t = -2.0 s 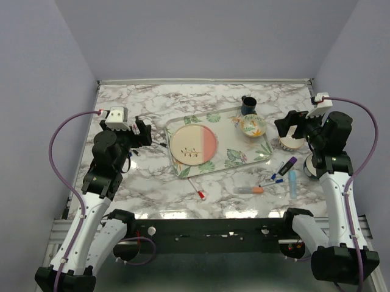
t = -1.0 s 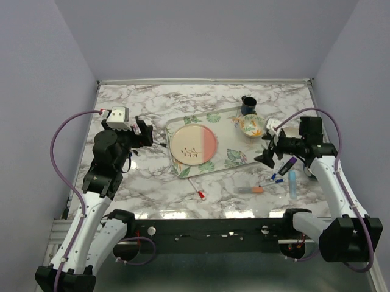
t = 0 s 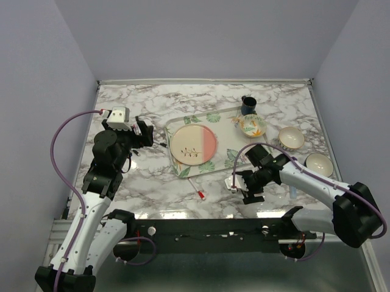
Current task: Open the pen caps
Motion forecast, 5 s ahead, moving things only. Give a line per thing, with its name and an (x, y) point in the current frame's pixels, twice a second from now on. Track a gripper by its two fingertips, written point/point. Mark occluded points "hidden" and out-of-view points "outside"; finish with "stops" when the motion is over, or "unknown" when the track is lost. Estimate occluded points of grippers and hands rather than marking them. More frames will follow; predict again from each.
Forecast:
grey highlighter with orange tip: hidden hidden hidden (244, 190) (238, 187) (238, 167) (240, 154) (243, 146) (244, 144) (243, 143) (241, 127)
orange highlighter cap: hidden (258, 190) (258, 190) (256, 190) (249, 188) (246, 173) (246, 161) (248, 154) (249, 153) (248, 152) (240, 139)
robot's left gripper: (130, 124)/(152, 126) (130, 124)/(152, 126) (130, 124)/(152, 126) (130, 124)/(152, 126) (143, 122)/(163, 126) (162, 125)/(179, 131) (174, 138)/(191, 142) (180, 143)/(199, 148) (189, 136)/(208, 140) (187, 131)/(206, 133) (194, 115)/(209, 119)
robot's right gripper: (247, 203)/(240, 186) (246, 203)/(240, 186) (245, 201)/(241, 187) (239, 192)/(239, 192) (230, 189)/(230, 189) (229, 166)/(229, 166) (233, 147)/(233, 147) (240, 138)/(240, 138) (242, 137)/(242, 137) (240, 137)/(240, 137) (241, 118)/(241, 118)

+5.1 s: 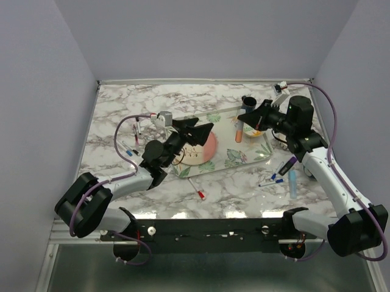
grey highlighter with orange tip: (241, 125) (236, 127) (235, 126) (232, 128) (221, 136) (224, 159) (231, 153) (238, 153) (235, 180) (232, 189) (232, 187)
orange highlighter cap: (239, 137) (234, 137) (233, 136) (229, 138) (216, 146) (216, 168) (212, 171) (208, 174) hidden hidden hidden
robot's left gripper: (199, 119)/(213, 123) (227, 132)/(236, 137) (229, 135)/(235, 137) (231, 137)/(233, 138) (217, 150)/(218, 150) (217, 172)/(218, 173) (216, 174)/(217, 175) (206, 180)/(207, 181) (172, 176)/(174, 176) (155, 169)/(157, 168) (152, 174)/(157, 171)
robot's right gripper: (241, 117)/(241, 117) (236, 119)/(236, 119) (236, 118)/(236, 118) (234, 119)/(236, 119) (238, 150)/(240, 126) (231, 170)/(220, 153) (223, 164)/(222, 163) (244, 146)/(243, 143) (235, 189)/(233, 186) (231, 192)/(230, 189) (230, 190)/(229, 182)

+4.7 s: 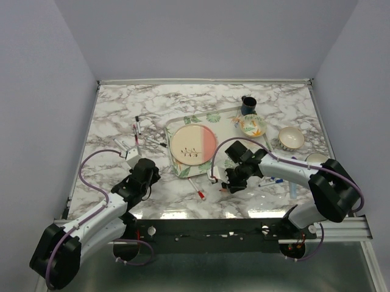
white pen with red tip: (195, 187) (195, 187) (195, 187) (195, 187) hidden hidden hidden hidden hidden (194, 190) (191, 180)
red pen cap: (201, 195) (201, 195) (201, 195) hidden hidden hidden hidden hidden (183, 203) (184, 195) (181, 179)
robot's left gripper: (154, 171)/(156, 170) (151, 174)/(158, 170) (149, 172)/(162, 164) (155, 166)/(168, 161) (146, 168)/(159, 161) (142, 168)/(155, 160) (139, 168)/(152, 160) (139, 168)/(152, 160) (139, 168)/(151, 160) (141, 170)/(152, 161) (160, 170)/(167, 162)
robot's right gripper: (231, 190)/(230, 187) (230, 191)/(229, 182) (224, 186)/(221, 175) (214, 191)/(205, 182) (202, 191)/(191, 186) (197, 194)/(189, 191) (186, 202)/(184, 200) (184, 201)/(180, 197) (184, 200)/(184, 199) (190, 196)/(190, 196) (187, 179)/(187, 179)

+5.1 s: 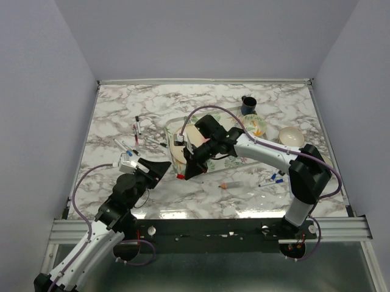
white pen with red tip: (190, 178) (186, 176) (182, 178) (179, 176) (190, 183) (212, 185) (215, 185) (230, 191) (231, 190) hidden (231, 189)
red pen cap: (180, 176) (176, 172) (172, 172) (168, 172) (153, 163) (150, 178) hidden (154, 182) stops
robot's left gripper: (163, 170)/(169, 162) (170, 168)/(173, 161) (174, 167)/(174, 167) (168, 165)/(168, 165) (153, 157)/(153, 157) (148, 171)/(148, 171) (147, 179)/(148, 178) (145, 180)/(148, 176) (142, 173)/(146, 166) (139, 168)/(145, 161) (142, 166)/(152, 158)
robot's right gripper: (185, 178)/(185, 178) (179, 173)/(179, 173) (175, 174)/(175, 174) (172, 176)/(173, 172) (181, 182)/(181, 182) (205, 183)/(205, 183) (210, 185)/(210, 185) (224, 193)/(224, 193) (228, 193)/(228, 189) (233, 192)/(233, 186) (262, 187)/(263, 178)

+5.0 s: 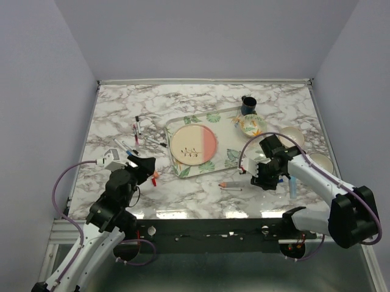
white pen with blue tip: hidden hidden (270, 186) (257, 169) (236, 154) (226, 152) (225, 153) (224, 152) (220, 158) (222, 169) (223, 176)
blue pen cap: (279, 181) (279, 182) (280, 184) (266, 171) (240, 161) (227, 161) hidden hidden hidden hidden hidden
robot's left gripper: (143, 165)/(153, 158) (148, 165)/(159, 159) (149, 165)/(160, 159) (169, 164)/(179, 163) (194, 167)/(203, 170) (219, 156)/(228, 155) (225, 159)/(232, 158) (227, 158)/(227, 158) (219, 173)/(219, 173) (224, 183)/(224, 183) (222, 186)/(222, 186)
robot's right gripper: (264, 189)/(264, 179) (264, 190)/(262, 182) (263, 187)/(263, 187) (247, 160)/(247, 160) (227, 140)/(228, 139) (223, 142)/(224, 142) (223, 140)/(223, 140) (225, 140)/(226, 140) (238, 163)/(236, 144) (231, 185)/(223, 175) (222, 179)/(222, 179)

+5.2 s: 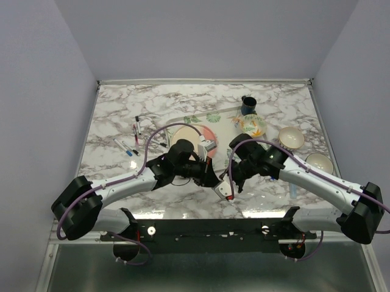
white pen with blue tip: (223, 176) (249, 169) (250, 173) (236, 181) (234, 179) stops
robot's left gripper: (221, 185)/(221, 185) (209, 192)/(209, 192) (172, 173)/(172, 173) (153, 173)/(153, 173) (148, 175)/(148, 175) (144, 176)/(144, 176) (142, 177)/(143, 175) (140, 176)/(147, 170) (141, 169)/(154, 159) (143, 166)/(157, 159) (144, 166)/(158, 159)
robot's right gripper: (222, 177)/(222, 177) (251, 157)/(251, 157) (240, 173)/(240, 173) (230, 181)/(230, 180) (229, 177)/(229, 175) (229, 175)/(230, 171) (231, 167)/(232, 163) (251, 157)/(252, 152) (274, 173)/(272, 165) (277, 178)/(274, 171) (277, 174)/(275, 171)

